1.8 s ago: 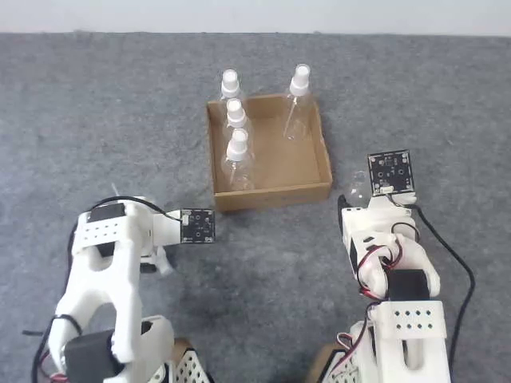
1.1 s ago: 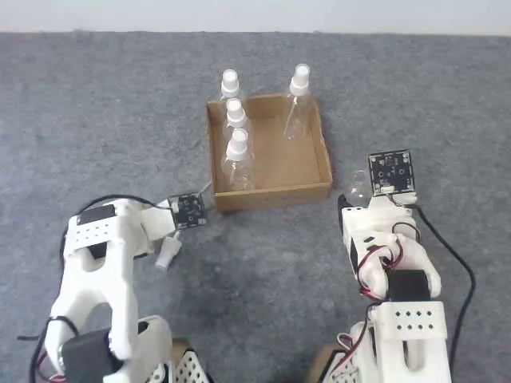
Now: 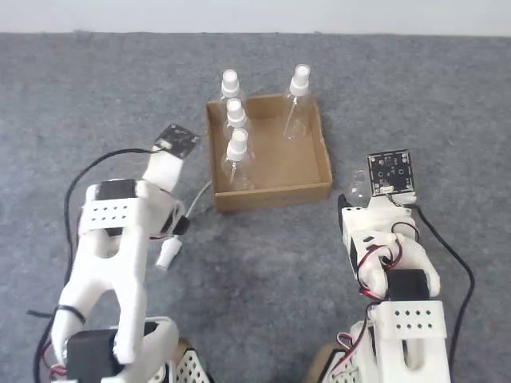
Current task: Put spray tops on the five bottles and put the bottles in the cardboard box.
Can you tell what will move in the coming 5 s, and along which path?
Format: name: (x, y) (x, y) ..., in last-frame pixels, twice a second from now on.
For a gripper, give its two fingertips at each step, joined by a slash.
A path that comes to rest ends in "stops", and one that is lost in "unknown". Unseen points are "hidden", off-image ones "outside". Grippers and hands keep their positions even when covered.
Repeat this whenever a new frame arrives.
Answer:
white spray top with dip tube: (180, 232) (180, 232) (173, 231) (162, 233) (135, 251) (130, 255) stops
left gripper: (172, 217)/(187, 225) (185, 213)/(197, 220) (171, 206)/(181, 210) (148, 204)/(157, 207) (95, 222)/(101, 227) (80, 229)/(86, 236) (102, 239)/(108, 245) (108, 253)/(114, 259) (128, 255)/(132, 271) (138, 257)/(142, 281) (149, 257)/(153, 284)

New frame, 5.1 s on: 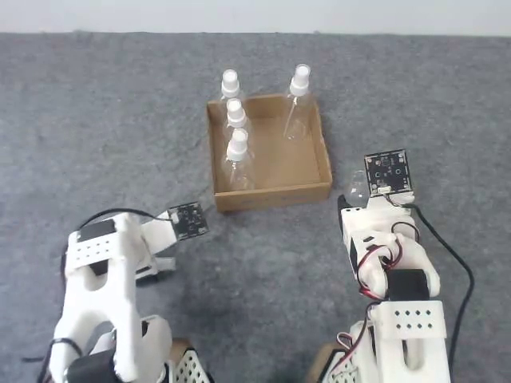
white spray top with dip tube: (132, 257) (133, 257) (135, 257) (133, 257) hidden hidden (144, 185) (182, 168) (232, 140) (269, 108) (298, 99)
clear plastic bottle: (361, 199) (361, 199) (361, 199) (359, 200) (351, 200) (343, 201) (330, 206) (321, 208) (319, 207) stops
left gripper: (152, 256)/(157, 279) (157, 258)/(162, 271) (159, 259)/(165, 273) (158, 253)/(166, 266) (151, 221)/(159, 232) (143, 190)/(152, 197) (147, 155)/(159, 160) (186, 124)/(203, 128) (222, 92)/(243, 96) (251, 61)/(274, 61) (280, 53)/(304, 53)
right gripper: (342, 195)/(377, 191) (342, 195)/(377, 191) (342, 195)/(377, 191) (340, 195)/(375, 191) (330, 195)/(368, 190) (321, 195)/(360, 189) (307, 199)/(346, 189) (298, 204)/(336, 191) (297, 202)/(334, 190) stops

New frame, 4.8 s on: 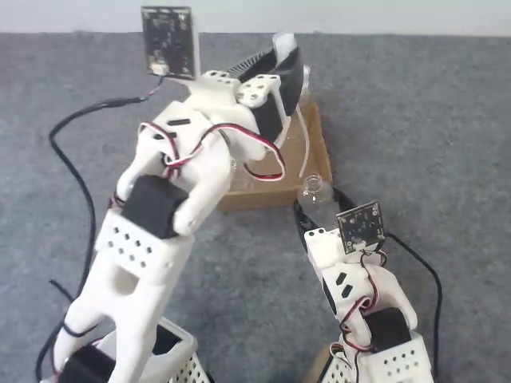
white spray top with dip tube: (293, 94) (305, 106) (310, 112) (302, 103) (292, 93) (307, 114) (305, 109) (299, 97) (306, 109) (312, 121) (308, 137)
left gripper: (275, 49)/(299, 48) (289, 60)/(312, 60) (294, 66)/(316, 67) (282, 59)/(305, 59) (271, 52)/(295, 50) (291, 69)/(313, 70) (289, 66)/(311, 66) (281, 55)/(304, 55) (290, 65)/(312, 66) (297, 75)/(318, 78) (295, 93)/(316, 95)

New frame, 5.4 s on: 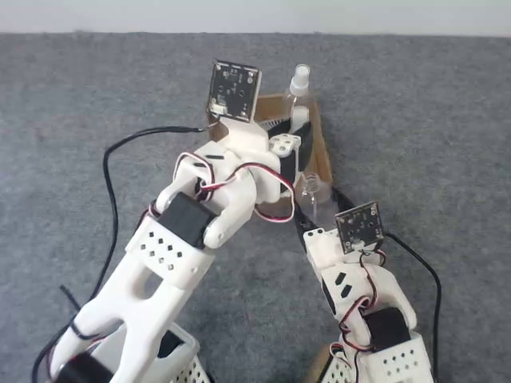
white spray top with dip tube: (305, 160) (314, 178) (315, 182) (321, 189) (330, 179) (332, 176) (329, 176) (311, 180) (312, 184) (314, 180) (310, 180)
clear plastic bottle: (317, 205) (318, 205) (319, 204) (324, 203) (333, 200) (335, 199) (331, 199) (316, 204) stops
left gripper: (291, 120)/(310, 122) (304, 147)/(323, 151) (305, 149)/(324, 154) (311, 157)/(329, 164) (311, 175)/(328, 184) (272, 149)/(298, 156) (267, 143)/(292, 148) (268, 142)/(292, 148) (278, 150)/(302, 157) (277, 154)/(301, 160) (273, 152)/(297, 158)
right gripper: (295, 199)/(332, 188) (295, 199)/(333, 188) (297, 199)/(335, 187) (301, 196)/(339, 187) (310, 190)/(348, 181) (311, 188)/(350, 181) (307, 189)/(347, 180) (291, 196)/(329, 183) stops

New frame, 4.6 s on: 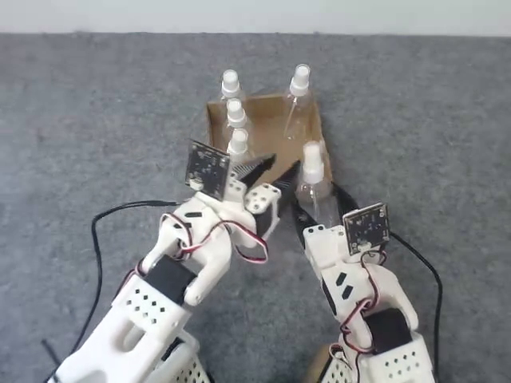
white spray top with dip tube: (314, 179) (309, 180) (308, 185) (320, 202) (326, 200) (330, 199) stops
left gripper: (275, 155)/(300, 160) (272, 151)/(297, 157) (274, 152)/(298, 159) (296, 168)/(318, 180) (268, 154)/(292, 163) (236, 144)/(261, 150) (196, 156)/(215, 160) (143, 172)/(160, 169) (138, 182)/(144, 180) (143, 189)/(147, 188) (147, 195)/(150, 195)
right gripper: (294, 195)/(333, 184) (289, 199)/(328, 185) (287, 201)/(326, 186) (297, 199)/(338, 188) (301, 195)/(344, 186) (305, 192)/(348, 185) (304, 195)/(347, 187) (304, 196)/(346, 189) (303, 196)/(346, 189) (303, 193)/(346, 187) (303, 189)/(347, 184)

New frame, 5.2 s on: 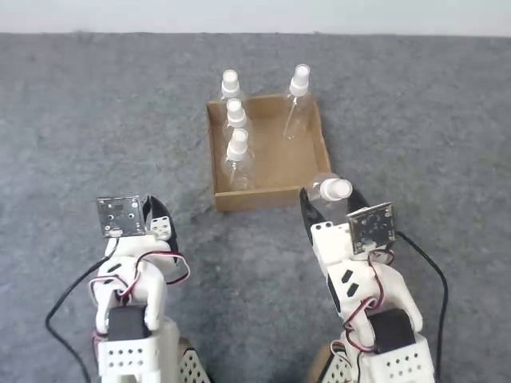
white spray top with dip tube: (328, 196) (334, 189) (328, 177) (314, 160) (300, 142) (290, 142) (290, 144) (291, 144) hidden (296, 142) (298, 141)
clear plastic bottle: (325, 199) (330, 191) (323, 180) (311, 166) (298, 152) (290, 153) (290, 155) (291, 155) (293, 155) (295, 154) (297, 154)
right gripper: (303, 188)/(347, 181) (304, 181)/(346, 166) (297, 170)/(339, 153) (287, 155)/(327, 142) (277, 140)/(314, 132) (272, 142)/(306, 134) (271, 145)/(306, 137) (272, 147)/(308, 138) (272, 154)/(309, 144) (275, 162)/(313, 152) (288, 168)/(326, 159)

